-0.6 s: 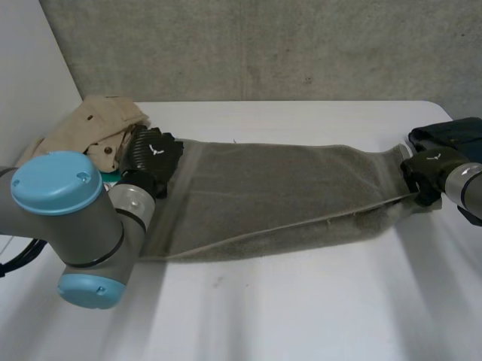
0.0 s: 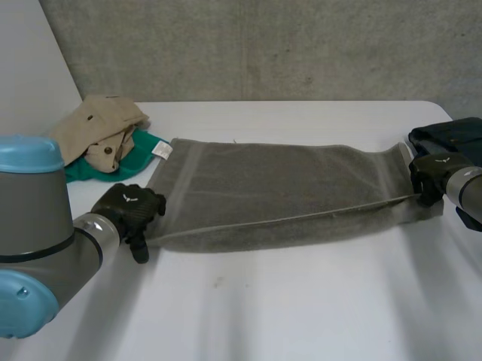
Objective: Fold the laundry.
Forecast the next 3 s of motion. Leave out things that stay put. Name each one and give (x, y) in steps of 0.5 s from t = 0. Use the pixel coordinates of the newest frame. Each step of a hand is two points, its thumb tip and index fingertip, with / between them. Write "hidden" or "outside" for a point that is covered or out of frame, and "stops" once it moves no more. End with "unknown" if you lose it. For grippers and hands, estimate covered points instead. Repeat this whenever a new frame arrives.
gray towel: (281, 193) (285, 193) (289, 193) (291, 195) (287, 206) (283, 216) (280, 224)
left black-gloved robot hand: (142, 259)/(161, 212) (142, 241)/(161, 203) (143, 224)/(161, 193) (141, 215)/(160, 191) (130, 241)/(156, 215) (119, 268)/(152, 239) (111, 289)/(149, 258)
right black-gloved robot hand: (423, 203)/(416, 190) (418, 204)/(409, 190) (412, 204)/(402, 190) (411, 208)/(399, 194) (428, 227)/(414, 214) (446, 245)/(429, 233) (459, 259)/(441, 249)

